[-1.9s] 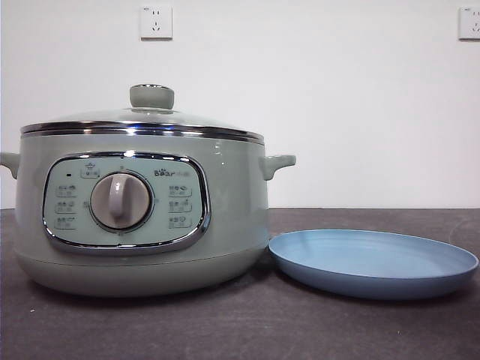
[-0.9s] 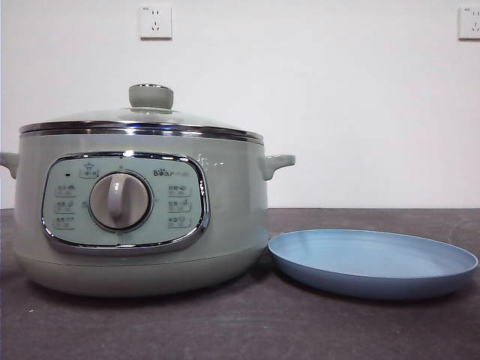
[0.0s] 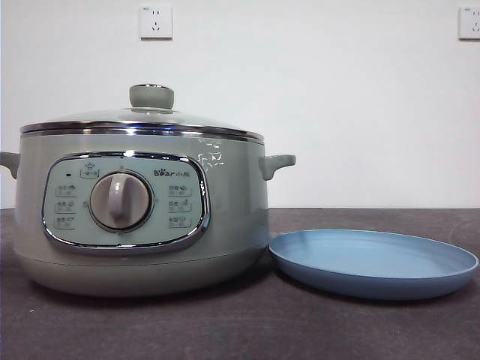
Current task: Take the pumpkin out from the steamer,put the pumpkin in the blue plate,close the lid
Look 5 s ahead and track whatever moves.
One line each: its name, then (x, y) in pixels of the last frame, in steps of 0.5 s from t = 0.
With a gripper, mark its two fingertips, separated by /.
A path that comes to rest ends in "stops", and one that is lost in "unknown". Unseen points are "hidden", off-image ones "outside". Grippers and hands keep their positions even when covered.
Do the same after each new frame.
glass steamer lid: (143, 119) (143, 119) (143, 119) (143, 119) (143, 119) (142, 118) (140, 114) (111, 50) (89, 7) hidden hidden
left gripper: outside outside (59, 16)/(94, 0) (93, 44)/(132, 23) (126, 90)/(174, 74) (135, 106)/(184, 97) (132, 99)/(174, 94) (99, 29)/(141, 22) outside outside outside
right gripper: outside outside outside outside outside outside outside (386, 0)/(421, 20) (271, 1)/(314, 57) (161, 94)/(221, 118) (126, 171)/(187, 175)

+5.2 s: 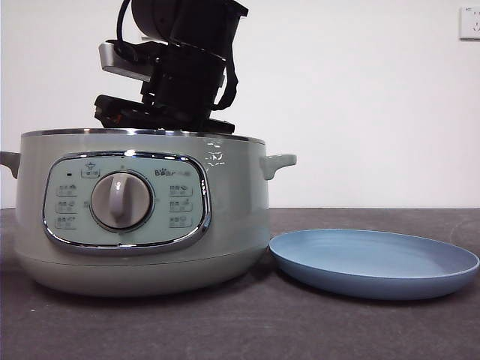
glass steamer lid: hidden hidden (84, 1) (64, 2) (64, 3) (68, 7) (113, 69) (145, 117) stops
orange pumpkin: hidden (272, 30) (370, 87) (379, 171) (377, 241) (383, 244) stops
left gripper: outside outside outside outside outside outside (107, 38)/(147, 39) (138, 103)/(182, 98) (130, 97)/(181, 83) outside outside
right gripper: (129, 191)/(186, 195) (233, 28)/(299, 33) (330, 95)/(396, 86) (340, 175)/(406, 166) (338, 245)/(403, 236) (332, 210)/(406, 211) (344, 86)/(419, 102) (353, 65)/(428, 83) (355, 61)/(428, 79) outside outside

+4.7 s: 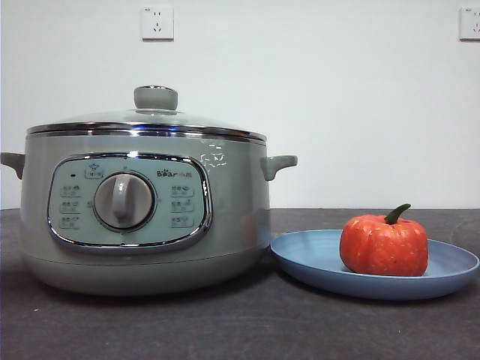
right gripper: outside outside (453, 60)/(478, 87) (459, 71)/(478, 98) (462, 77)/(478, 104) (463, 79)/(478, 106) (473, 81)/(478, 108) outside outside outside outside

